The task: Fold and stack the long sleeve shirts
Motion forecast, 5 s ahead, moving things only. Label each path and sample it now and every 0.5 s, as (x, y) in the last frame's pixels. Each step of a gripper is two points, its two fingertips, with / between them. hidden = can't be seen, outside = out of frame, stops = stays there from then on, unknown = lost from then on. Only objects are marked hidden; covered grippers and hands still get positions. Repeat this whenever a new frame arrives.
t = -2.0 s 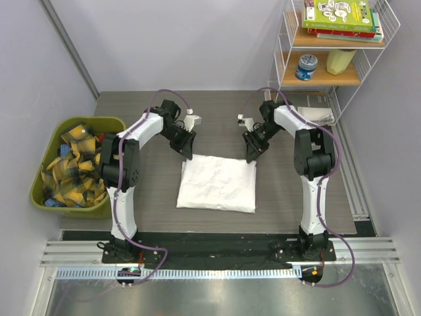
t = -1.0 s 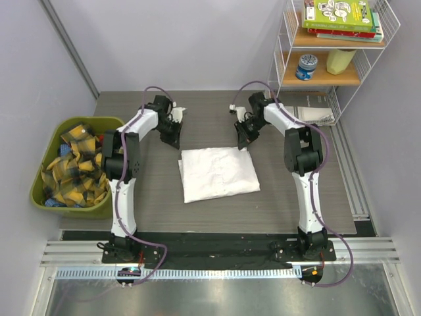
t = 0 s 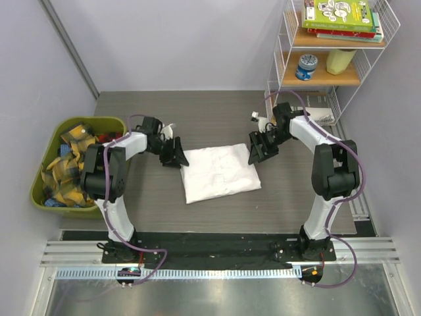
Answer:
white long sleeve shirt: (219, 174) (216, 166) (216, 166) (216, 166) (216, 167) (216, 167) (232, 172) (223, 176) (233, 176) (238, 176) (238, 176)
robot's left gripper: (182, 167)/(189, 164) (184, 146)/(190, 144) (203, 168)/(211, 166) (197, 185)/(203, 177) (201, 162)/(207, 159) (203, 151)/(209, 145) (204, 188)/(210, 183) (177, 161)/(186, 156) (184, 179)/(191, 173) (200, 176)/(207, 170) (211, 182)/(217, 177)
robot's right gripper: (249, 163)/(257, 161) (249, 157)/(256, 157) (215, 171)/(221, 173) (223, 181)/(227, 187) (237, 162)/(242, 165) (236, 154)/(241, 157) (217, 150)/(222, 146) (211, 158)/(216, 153) (221, 188)/(223, 183) (235, 174)/(236, 167) (242, 175)/(246, 170)

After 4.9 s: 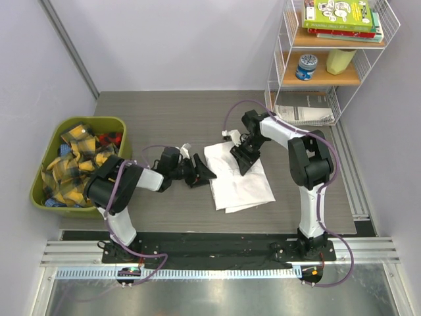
white long sleeve shirt: (238, 176) (238, 176) (217, 169) (186, 142) (178, 135) (200, 154) (198, 158) (211, 164) (222, 170) (224, 169) (210, 169)
robot's left gripper: (209, 182)/(216, 176) (217, 183)/(221, 179) (206, 168)/(207, 168) (171, 128)/(172, 128) (186, 150)/(187, 151) (211, 165)/(217, 175) (184, 139)/(190, 153) (184, 174)/(186, 182) (217, 152)/(229, 160) (200, 156)/(211, 162) (192, 160)/(202, 165)
robot's right gripper: (242, 175)/(246, 170) (242, 174)/(245, 170) (240, 170)/(246, 167) (251, 165)/(258, 162) (254, 171)/(260, 170) (256, 177)/(262, 176) (253, 174)/(259, 173) (261, 169)/(268, 170) (264, 161)/(273, 160) (257, 177)/(263, 174) (233, 151)/(238, 143)

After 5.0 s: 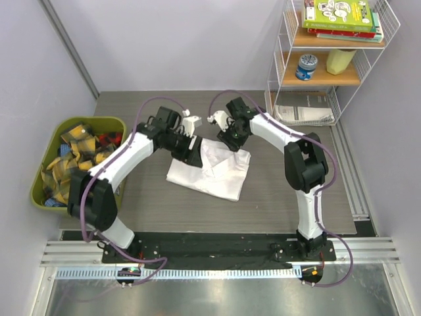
white long sleeve shirt: (210, 169) (211, 171) (214, 177) (216, 180) (216, 180) (216, 180) (216, 179) (214, 175) (213, 171) (213, 171) (214, 159)
robot's left gripper: (192, 160)/(202, 165) (193, 144)/(200, 147) (189, 170)/(197, 172) (183, 164)/(193, 167) (176, 175)/(186, 178) (177, 176)/(186, 179) (182, 175)/(183, 175) (181, 164)/(181, 164) (171, 154)/(181, 156) (159, 136)/(180, 142) (158, 157)/(179, 160)
robot's right gripper: (233, 151)/(238, 143) (238, 151)/(243, 146) (257, 154)/(263, 151) (248, 162)/(254, 159) (246, 169)/(253, 167) (247, 168)/(250, 167) (247, 166)/(248, 166) (247, 159)/(247, 159) (244, 154)/(252, 152) (215, 165)/(228, 153) (210, 178)/(226, 168)

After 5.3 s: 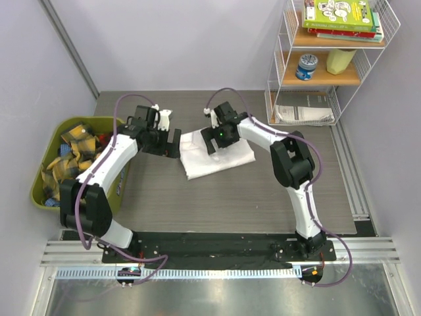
white long sleeve shirt: (215, 151) (216, 141) (213, 136) (205, 130) (200, 128) (181, 121) (159, 115) (151, 113) stops
robot's left gripper: (159, 152)/(179, 156) (190, 144)/(206, 148) (184, 143)/(198, 148) (175, 123)/(193, 129) (200, 137)/(218, 144) (164, 130)/(183, 132) (151, 125)/(170, 125) (146, 118)/(165, 120) (159, 116)/(173, 118) (171, 125)/(179, 127) (168, 116)/(185, 122)
robot's right gripper: (210, 154)/(226, 146) (215, 131)/(232, 128) (238, 130)/(256, 126) (248, 135)/(267, 131) (248, 135)/(267, 131) (255, 135)/(274, 132) (256, 136)/(274, 133) (256, 135)/(275, 132) (256, 135)/(274, 133) (255, 139)/(274, 136) (255, 139)/(273, 136)

